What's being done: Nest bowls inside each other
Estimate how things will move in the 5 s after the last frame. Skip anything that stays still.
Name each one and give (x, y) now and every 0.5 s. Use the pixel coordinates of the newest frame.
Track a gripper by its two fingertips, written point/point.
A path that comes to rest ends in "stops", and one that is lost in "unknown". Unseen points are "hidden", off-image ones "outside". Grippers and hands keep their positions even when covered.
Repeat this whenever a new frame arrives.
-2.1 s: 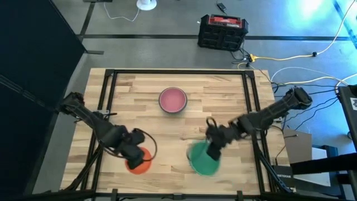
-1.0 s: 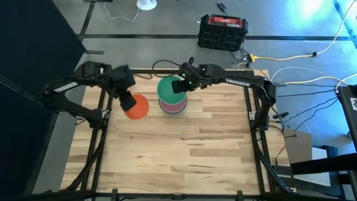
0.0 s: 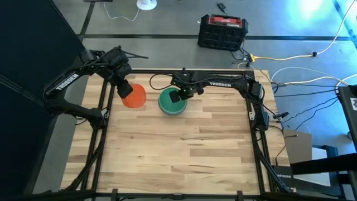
orange bowl: (134, 95) (134, 95) (134, 95) (135, 95) (136, 95) (141, 93) (154, 91) (166, 94) (172, 96) (172, 98) (171, 99)
robot's left gripper: (129, 88)/(129, 88) (129, 88)/(129, 88) (129, 88)/(129, 88) (129, 88)/(129, 88) (130, 88)/(130, 88) (134, 87)/(134, 87) (147, 85)/(147, 85) (162, 88)/(162, 88) (168, 91)/(168, 91) (165, 90)/(165, 90) (165, 93)/(165, 93)
robot's right gripper: (183, 98)/(183, 98) (183, 98)/(183, 98) (181, 96)/(183, 95) (182, 96)/(184, 95) (182, 94)/(184, 93) (190, 82)/(192, 81) (208, 64)/(208, 64) (225, 81)/(225, 81) (232, 96)/(232, 96) (232, 101)/(232, 101) (231, 102)/(231, 102)

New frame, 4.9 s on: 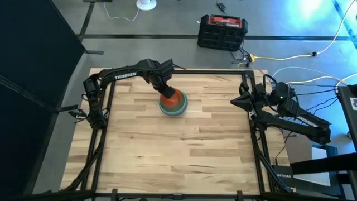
pink and grey bowl: (173, 103) (173, 103) (173, 103) (173, 103) (173, 103) (173, 103) (173, 105) (173, 107) (174, 114) (175, 126) (176, 128)
green bowl: (173, 101) (173, 101) (173, 101) (173, 101) (173, 101) (173, 101) (173, 103) (173, 106) (174, 113) (175, 125) (176, 127)
orange bowl: (171, 99) (172, 101) (173, 102) (173, 102) (173, 102) (173, 102) (173, 104) (173, 107) (174, 114) (175, 126) (175, 128)
robot's left gripper: (165, 92)/(165, 92) (165, 95)/(166, 97) (166, 95)/(169, 97) (165, 94)/(168, 97) (168, 88)/(172, 90) (170, 81)/(174, 82) (172, 83)/(173, 83) (172, 89)/(172, 89) (173, 99)/(173, 99) (176, 110)/(176, 110) (174, 111)/(174, 111)

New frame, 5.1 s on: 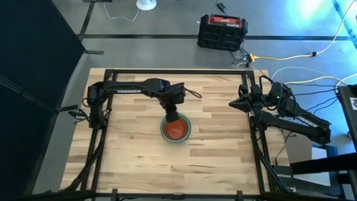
robot's left gripper: (173, 111)/(173, 111) (173, 106)/(173, 106) (144, 106)/(144, 106) (132, 108)/(132, 108) (130, 112)/(130, 112) (129, 113)/(129, 113) (132, 115)/(132, 115) (136, 117)/(136, 117) stops
robot's right gripper: (230, 104)/(230, 104) (238, 99)/(238, 99) (232, 101)/(232, 101) (225, 104)/(225, 104) (227, 104)/(227, 104) (224, 105)/(224, 105) stops

